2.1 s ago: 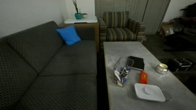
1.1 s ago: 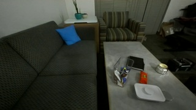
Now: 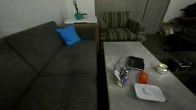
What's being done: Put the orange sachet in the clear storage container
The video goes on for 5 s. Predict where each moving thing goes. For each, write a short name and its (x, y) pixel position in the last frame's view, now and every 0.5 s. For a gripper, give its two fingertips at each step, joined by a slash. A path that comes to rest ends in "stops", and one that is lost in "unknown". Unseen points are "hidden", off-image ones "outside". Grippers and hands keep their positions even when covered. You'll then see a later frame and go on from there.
gripper: outside outside outside outside/(194, 28) (194, 52)/(173, 53) (187, 53)/(166, 53) (172, 63)/(155, 62) (163, 65)/(148, 64) (162, 65)/(147, 63) (158, 64)/(145, 63) (152, 66)/(141, 65)

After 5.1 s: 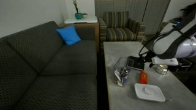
gripper: (150, 67)/(139, 66) (146, 74)/(136, 74) (149, 77)/(139, 77) (150, 77)/(139, 77) (150, 77)/(139, 77) (150, 77)/(140, 77) (152, 78)/(141, 77) (153, 79)/(141, 77) (156, 79)/(144, 77) (158, 79)/(145, 77) (153, 76)/(142, 74)

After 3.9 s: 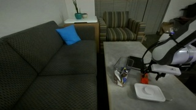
gripper: (156, 79)/(144, 77) (158, 79)/(145, 77) (154, 76)/(142, 74) (153, 77)/(142, 75) (153, 81)/(142, 79) (154, 83)/(143, 81) (152, 79)/(141, 78) (149, 75)/(138, 75) (151, 77)/(140, 77) (154, 78)/(142, 76) (155, 78)/(143, 75)

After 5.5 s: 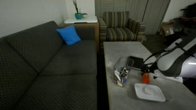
orange sachet: (146, 77) (146, 77) (146, 77) (147, 78) (147, 77) (146, 74) (146, 71) (143, 63) (138, 52) (133, 46) (129, 47)
gripper: (154, 78)/(142, 75) (153, 78)/(142, 75) (152, 79)/(141, 78) (155, 80)/(144, 79) (150, 81)/(144, 80) (149, 80)/(144, 79) (149, 76)/(144, 76) (145, 66)/(141, 67) (141, 55)/(136, 55) (134, 47)/(128, 47) (131, 48)/(126, 46)

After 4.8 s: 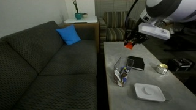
orange sachet: (130, 43) (127, 51) (124, 58) (121, 60) (120, 59) (121, 59) (122, 63) (124, 66) (124, 66) (124, 66) (122, 68)
gripper: (131, 46)/(125, 45) (130, 54)/(125, 51) (125, 62)/(120, 59) (123, 63)/(118, 60) (121, 63)/(116, 61) (122, 63)/(117, 60) (124, 66)/(119, 63) (128, 71)/(122, 68) (128, 69)/(123, 66) (126, 71)/(121, 69) (126, 70)/(118, 67)

